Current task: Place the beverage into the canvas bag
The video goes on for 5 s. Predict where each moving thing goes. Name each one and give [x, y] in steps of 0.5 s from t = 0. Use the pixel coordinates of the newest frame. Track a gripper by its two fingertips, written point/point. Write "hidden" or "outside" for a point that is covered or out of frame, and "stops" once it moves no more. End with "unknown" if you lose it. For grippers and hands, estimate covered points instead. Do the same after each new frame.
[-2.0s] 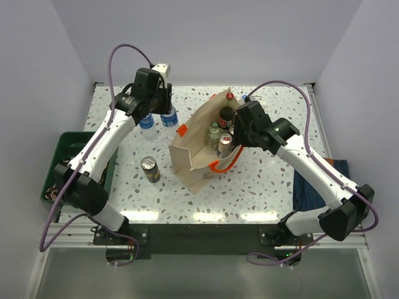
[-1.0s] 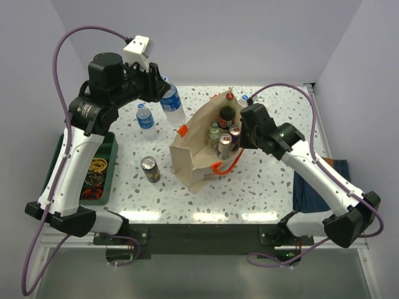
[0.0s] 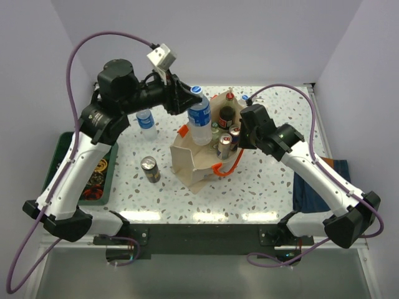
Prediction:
water bottle with blue label: [199, 117] [206, 131] [203, 132] [203, 133] [203, 137] [203, 140] [202, 141] stops
robot's left gripper: [196, 91]/[201, 97] [205, 110]/[211, 115] [199, 115]/[207, 118] [200, 115]/[207, 118] [200, 121]/[208, 124] [200, 122]/[208, 123] [198, 125]/[206, 127] stops
robot's right gripper: [240, 141]/[240, 141] [240, 142]/[240, 142] [240, 144]/[240, 144] [240, 144]/[240, 144] [240, 143]/[240, 143] [240, 143]/[240, 143] [240, 143]/[240, 143] [240, 143]/[240, 143] [240, 143]/[240, 143] [238, 142]/[238, 142] [232, 143]/[242, 142]

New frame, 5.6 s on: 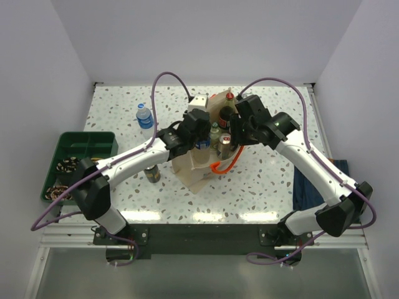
robot's left gripper: [197, 128]/[205, 128] [195, 130]/[207, 132] [197, 132]/[208, 134] [198, 133]/[207, 135] [199, 133]/[206, 135] [199, 134]/[206, 136] [199, 129]/[206, 131] [200, 123]/[208, 125] [202, 120]/[209, 122] [198, 126]/[205, 128] [194, 130]/[202, 131]

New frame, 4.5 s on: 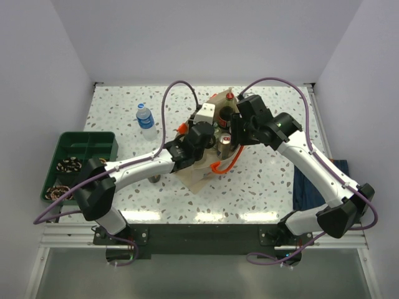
robot's left gripper: [198, 126]/[205, 128] [194, 130]/[202, 131] [191, 132]/[204, 135] [191, 129]/[207, 133] [192, 114]/[209, 118] [164, 101]/[182, 100] [138, 107]/[155, 102] [131, 113]/[147, 109] [136, 113]/[150, 111] [137, 112]/[148, 110] [139, 111]/[146, 110]
robot's right gripper: [232, 141]/[243, 140] [232, 141]/[243, 140] [231, 140]/[242, 140] [231, 140]/[242, 140] [231, 139]/[243, 139] [234, 133]/[245, 133] stops

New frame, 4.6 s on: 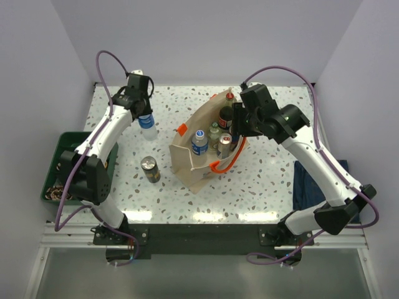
water bottle with blue label: [147, 122] [147, 123] [148, 123] [151, 126] [160, 126] [163, 130] [167, 131] [171, 130] stops
robot's left gripper: [140, 111]/[145, 110] [140, 111]/[146, 110] [141, 111]/[148, 111] [142, 113]/[149, 113] [150, 109]/[156, 110] [152, 119]/[158, 119] [163, 119]/[169, 121] [166, 119]/[172, 121] [163, 114]/[173, 118] [166, 115]/[174, 118] [167, 116]/[175, 119]

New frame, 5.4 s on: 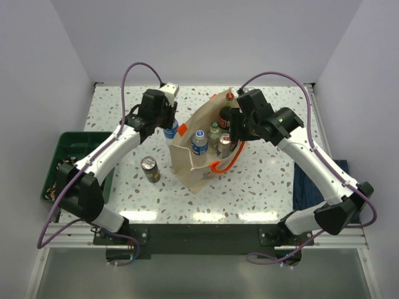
water bottle with blue label: [171, 130] [168, 123] [165, 115] [164, 104] [161, 96] [169, 98] [186, 111] [202, 124] [213, 136] [213, 143] [212, 146]
robot's left gripper: [167, 117]/[173, 119] [163, 107]/[170, 109] [160, 99]/[167, 101] [154, 84]/[162, 86] [147, 73]/[155, 75] [159, 69]/[166, 73] [180, 81]/[186, 86] [205, 99]/[209, 104] [215, 113]/[221, 118] [209, 125]/[215, 129] [210, 127]/[216, 131]
robot's right gripper: [231, 136]/[242, 135] [234, 138]/[246, 137] [239, 142]/[252, 141] [238, 144]/[250, 144] [239, 144]/[246, 144] [240, 145]/[240, 145] [239, 146]/[239, 146] [236, 149]/[236, 149] [237, 150]/[237, 150] [237, 149]/[237, 149] [239, 146]/[239, 146]

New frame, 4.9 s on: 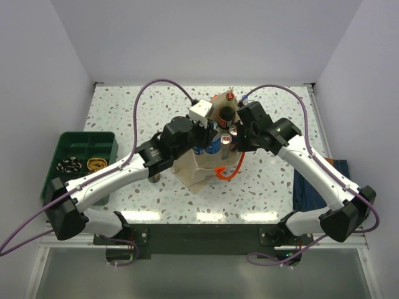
water bottle with blue label: [212, 145] [212, 148] [213, 149] [214, 149] [213, 150] [212, 152] stops
robot's left gripper: [209, 126]/[216, 130] [209, 133]/[216, 137] [212, 134]/[219, 138] [214, 134]/[220, 138] [213, 135]/[220, 138] [212, 138]/[218, 142] [211, 139]/[218, 142] [208, 139]/[215, 141] [205, 141]/[213, 143] [207, 142]/[214, 144] [209, 142]/[216, 145]
robot's right gripper: [239, 147]/[239, 147] [241, 146]/[241, 146] [241, 146]/[241, 146] [241, 146]/[241, 146] [241, 146]/[241, 146] [241, 146]/[241, 146] [241, 146]/[241, 146] [241, 146]/[241, 146] [241, 146]/[241, 146] [238, 146]/[244, 145] [232, 142]/[247, 140]

